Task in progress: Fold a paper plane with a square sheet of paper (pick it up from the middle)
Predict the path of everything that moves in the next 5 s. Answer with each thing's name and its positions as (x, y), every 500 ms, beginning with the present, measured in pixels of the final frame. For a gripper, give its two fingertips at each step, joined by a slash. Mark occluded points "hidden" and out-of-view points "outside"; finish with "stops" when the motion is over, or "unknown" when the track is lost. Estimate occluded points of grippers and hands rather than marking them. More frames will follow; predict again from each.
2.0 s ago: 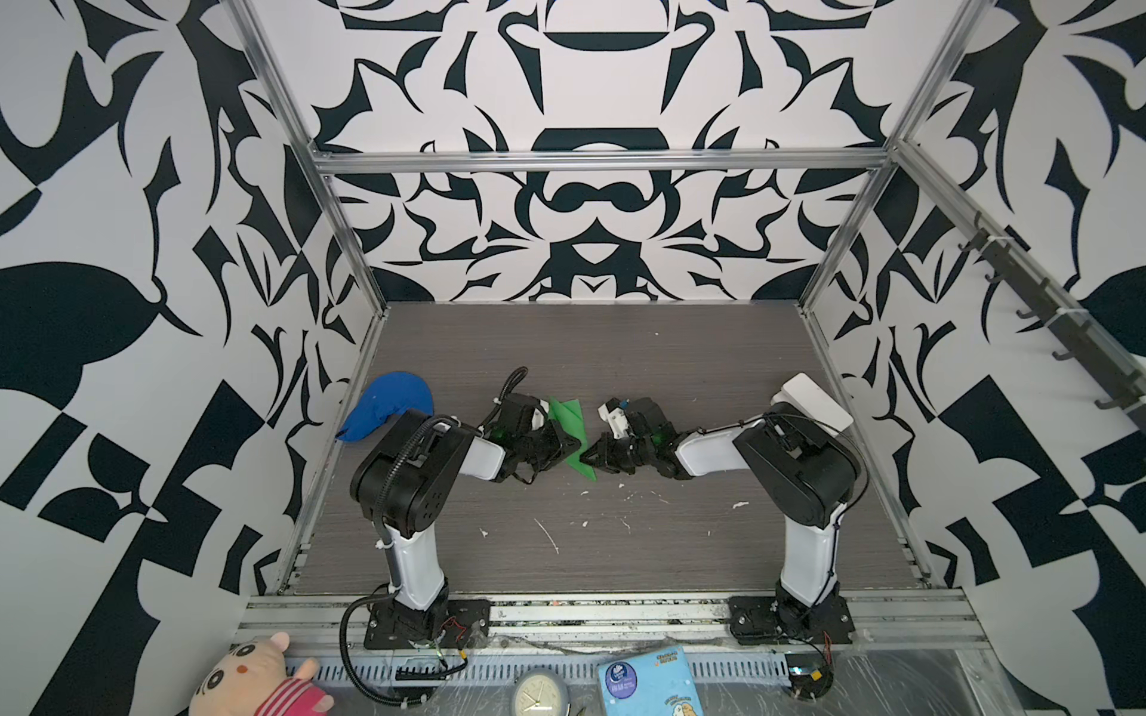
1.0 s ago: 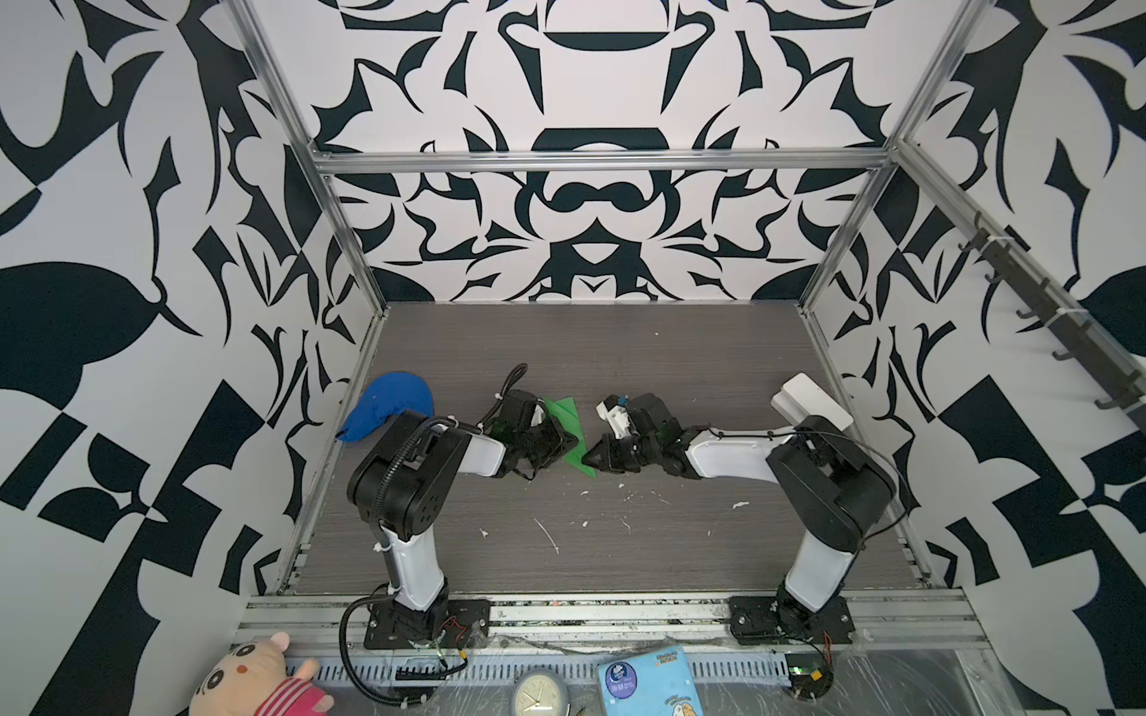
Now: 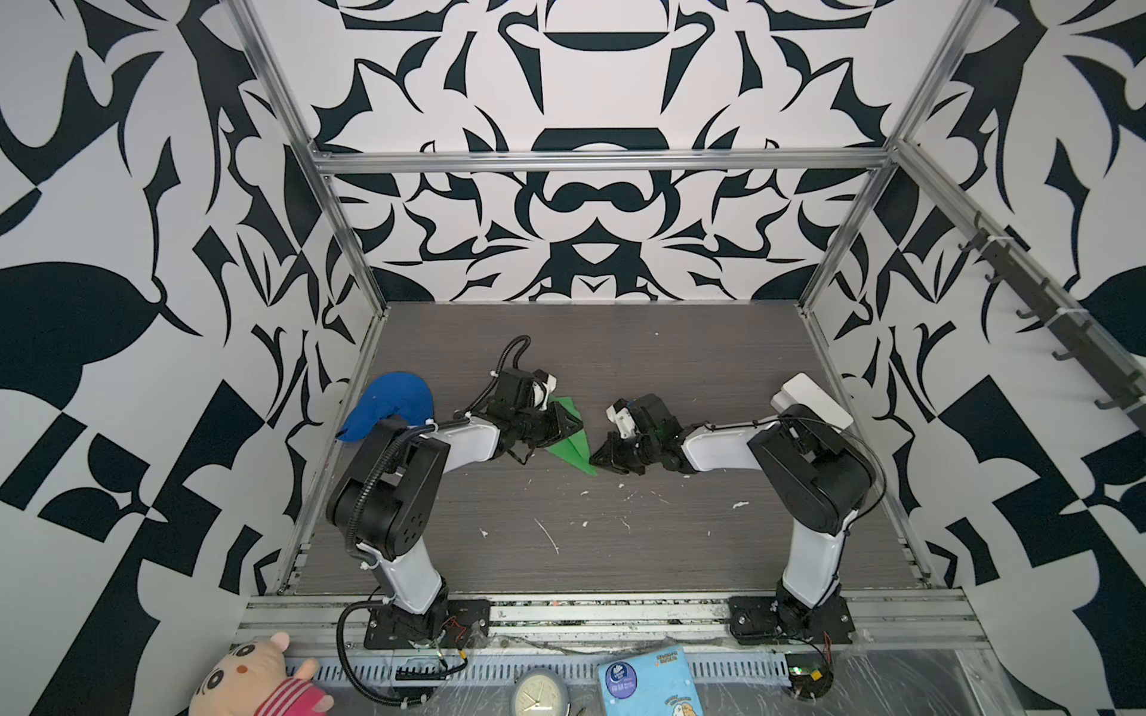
robot's left gripper: (578, 429)/(583, 426) (583, 446)/(585, 445) (579, 451)/(580, 451) (579, 448)/(580, 448) (579, 445)/(580, 444) (580, 441)/(581, 440) (580, 440)/(581, 439) (579, 438)/(582, 435) (568, 419)/(573, 418) (558, 422)/(562, 421) (555, 419)/(559, 418)

